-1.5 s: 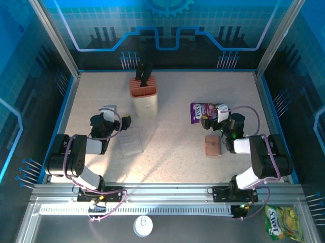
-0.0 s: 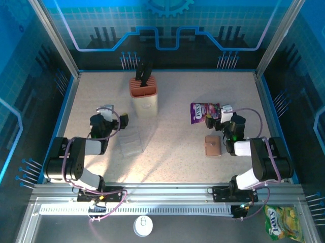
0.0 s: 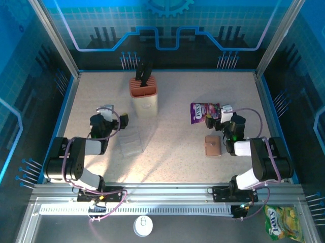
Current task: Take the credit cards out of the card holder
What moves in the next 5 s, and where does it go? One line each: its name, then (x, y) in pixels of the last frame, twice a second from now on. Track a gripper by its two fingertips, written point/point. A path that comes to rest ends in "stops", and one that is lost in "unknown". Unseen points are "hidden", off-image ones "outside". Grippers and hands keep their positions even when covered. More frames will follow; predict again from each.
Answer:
clear acrylic card stand: (131, 142) (131, 142) (131, 142) (131, 142) (131, 142) (131, 142) (132, 140) (137, 137) (155, 131) (165, 124) (161, 121)
cream and orange knife block: (145, 93) (145, 93) (145, 93) (145, 93) (145, 93) (145, 93) (145, 93) (145, 93) (144, 92) (144, 88) (142, 85)
robot's left gripper: (109, 113)/(125, 114) (100, 107)/(117, 102) (116, 126)/(127, 121) (116, 135)/(123, 131) (115, 134)/(118, 133) (117, 136)/(120, 134) (118, 136)/(118, 136) (123, 133)/(123, 133) (145, 125)/(145, 125) (154, 117)/(154, 117) (150, 114)/(150, 114)
robot's right gripper: (209, 115)/(225, 111) (212, 102)/(229, 100) (199, 107)/(215, 105) (192, 109)/(207, 106) (189, 109)/(205, 106) (189, 110)/(205, 107) (188, 110)/(205, 107) (189, 110)/(205, 106) (192, 109)/(209, 105) (197, 112)/(215, 109) (199, 114)/(217, 111)

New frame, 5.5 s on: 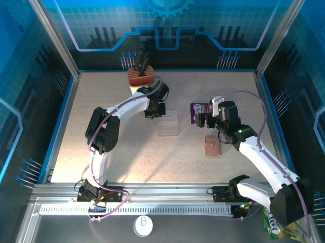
brown leather card holder: (213, 146) (213, 146) (213, 146) (213, 146) (213, 146) (211, 147) (210, 147) (210, 147) (208, 149) (207, 151) (215, 154)
robot's left gripper: (157, 116)/(157, 116) (158, 114)/(158, 114) (157, 113)/(161, 112) (155, 109)/(161, 108) (153, 112)/(159, 112) (150, 115)/(156, 114) (146, 118)/(153, 117) (146, 119)/(153, 118) stops
robot's right gripper: (199, 115)/(217, 112) (200, 115)/(218, 112) (200, 115)/(218, 112) (201, 129)/(217, 128) (204, 139)/(221, 140) (197, 141)/(213, 140) (184, 147)/(199, 143) (199, 135)/(217, 136) (196, 137)/(213, 137) (180, 149)/(196, 146) (193, 161)/(211, 158)

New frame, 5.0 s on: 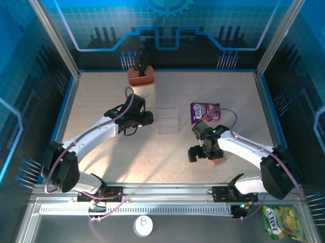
brown leather card holder: (215, 154) (215, 154) (212, 155) (209, 156) (206, 157) (199, 156) (182, 153) (167, 153) (163, 155) stops
robot's left gripper: (143, 120)/(150, 119) (143, 120)/(150, 119) (143, 121)/(150, 120) (143, 121)/(150, 120) (143, 121)/(150, 120) (141, 126)/(149, 124) (137, 133)/(145, 131) (135, 142)/(142, 140) (138, 144)/(145, 141) (141, 144)/(148, 141) (143, 142)/(148, 139)
robot's right gripper: (194, 160)/(212, 157) (204, 145)/(222, 147) (199, 148)/(216, 151) (199, 152)/(217, 153) (196, 157)/(214, 156) (195, 156)/(209, 155) (176, 151)/(190, 149) (159, 152)/(173, 148) (156, 154)/(171, 150) (157, 153)/(172, 150) (162, 154)/(176, 151)

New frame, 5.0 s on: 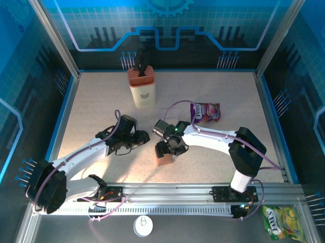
robot's left gripper: (143, 142)/(148, 139) (145, 139)/(150, 136) (147, 143)/(148, 142) (148, 142)/(149, 142) (150, 143)/(150, 143) (151, 147)/(151, 147) (155, 152)/(155, 152) (158, 155)/(158, 155) (158, 155)/(158, 155) (159, 154)/(159, 154) (157, 152)/(158, 152)
robot's right gripper: (162, 154)/(176, 151) (161, 153)/(174, 150) (161, 152)/(169, 149) (162, 153)/(168, 152) (163, 155)/(169, 153) (164, 155)/(167, 154) (163, 154)/(165, 154) (166, 154)/(168, 154) (173, 154)/(177, 153) (171, 154)/(174, 153) (171, 153)/(172, 153)

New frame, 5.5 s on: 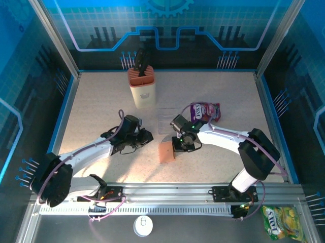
brown leather card holder: (166, 152) (162, 147) (162, 147) (162, 148) (166, 149) (169, 150) stops
robot's left gripper: (151, 140)/(152, 139) (150, 138)/(151, 136) (148, 136)/(150, 135) (150, 143)/(150, 143) (153, 147)/(153, 147) (152, 151)/(152, 151) (152, 145)/(152, 145) (151, 148)/(151, 148) (157, 145)/(157, 145) stops
robot's right gripper: (176, 150)/(177, 150) (170, 144)/(171, 144) (164, 142)/(164, 142) (177, 144)/(178, 144) (185, 146)/(186, 146) (186, 148)/(189, 147) (187, 148)/(193, 147) (187, 145)/(195, 143) (186, 147)/(192, 145) (188, 152)/(194, 151) (188, 148)/(196, 146)

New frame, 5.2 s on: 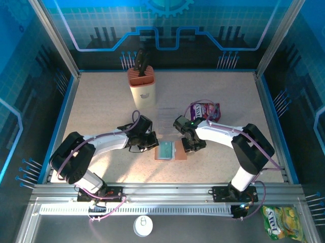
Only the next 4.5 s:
robot's left gripper: (157, 145)/(157, 145) (156, 149)/(156, 149) (157, 150)/(157, 150) (157, 152)/(157, 152) (157, 153)/(157, 153) (156, 153)/(156, 153) (155, 152)/(155, 152) (156, 148)/(156, 148) (157, 150)/(158, 149) (162, 148)/(162, 148)
robot's right gripper: (189, 149)/(199, 146) (189, 149)/(201, 146) (184, 140)/(197, 137) (171, 148)/(182, 145) (179, 152)/(194, 147) (181, 153)/(192, 150) (180, 155)/(191, 153) (180, 152)/(191, 150) (171, 151)/(179, 150) (169, 148)/(175, 148)

